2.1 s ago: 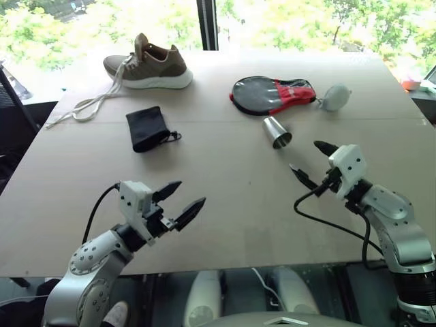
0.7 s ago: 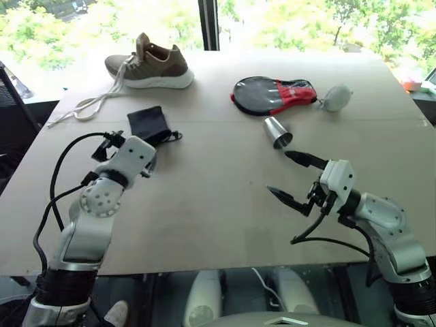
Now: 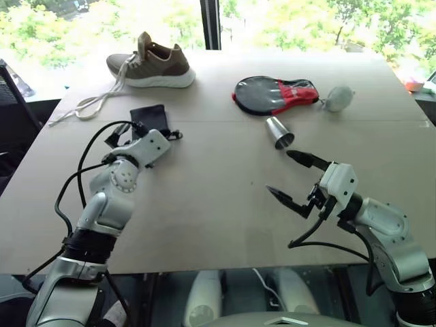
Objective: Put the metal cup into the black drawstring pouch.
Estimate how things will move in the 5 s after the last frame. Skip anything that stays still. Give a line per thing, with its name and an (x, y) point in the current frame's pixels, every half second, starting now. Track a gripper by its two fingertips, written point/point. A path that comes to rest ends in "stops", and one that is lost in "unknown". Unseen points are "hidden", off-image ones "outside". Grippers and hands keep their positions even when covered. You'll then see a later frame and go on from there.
black drawstring pouch: (151, 127) (153, 126) (156, 124) (160, 126) (183, 139) (195, 143) (194, 140) (202, 140) (209, 140) (213, 139) (212, 137)
metal cup: (278, 133) (278, 133) (278, 133) (278, 133) (278, 133) (278, 133) (273, 132) (259, 134) (245, 139) (238, 148) (234, 144)
left gripper: (129, 123)/(157, 138) (125, 120)/(155, 138) (130, 118)/(155, 133) (154, 128)/(163, 135) (183, 141)/(190, 146) (197, 145)/(202, 149) (197, 142)/(202, 146) (209, 141)/(213, 146) (219, 140)/(221, 145) (222, 140)/(224, 145) (229, 137)/(231, 142)
right gripper: (286, 152)/(265, 185) (286, 152)/(266, 186) (286, 152)/(266, 186) (290, 152)/(269, 184) (299, 152)/(277, 175) (292, 143)/(268, 152) (279, 134)/(258, 139) (265, 139)/(253, 144) (251, 145)/(246, 151) (241, 154)/(236, 159) (236, 149)/(229, 155)

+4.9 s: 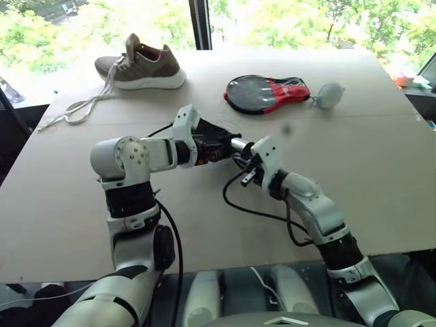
black drawstring pouch: (213, 139) (212, 128) (218, 135) (216, 138) (207, 144) (199, 149) (199, 149) (202, 147) (213, 153) (228, 158) (225, 158)
metal cup: (237, 145) (223, 139) hidden hidden hidden hidden hidden hidden hidden hidden hidden
left gripper: (227, 140)/(230, 145) (236, 125)/(238, 127) (242, 130)/(245, 132) (236, 133)/(238, 137) (222, 137)/(224, 140) (208, 140)/(211, 144) (203, 139)/(206, 142) (198, 136)/(201, 139) (205, 140)/(208, 144) (236, 134)/(240, 139) (251, 133)/(256, 142)
right gripper: (238, 150)/(232, 156) (224, 145)/(218, 153) (225, 142)/(218, 150) (228, 138)/(221, 148) (236, 136)/(225, 152) (243, 135)/(230, 157) (252, 136)/(239, 155) (255, 136)/(248, 144) (273, 123)/(269, 126) (278, 102)/(274, 106) (287, 90)/(283, 94)

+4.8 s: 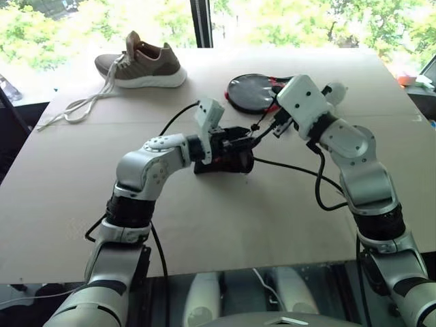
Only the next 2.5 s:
left gripper: (250, 129)/(255, 140) (251, 137)/(256, 145) (253, 145)/(256, 151) (254, 151)/(257, 155) (239, 138)/(252, 149) (221, 126)/(242, 140)
right gripper: (279, 89)/(275, 93) (299, 91)/(295, 95) (320, 93)/(316, 96) (336, 99)/(332, 102) (329, 137)/(313, 145) (332, 155)/(307, 171)

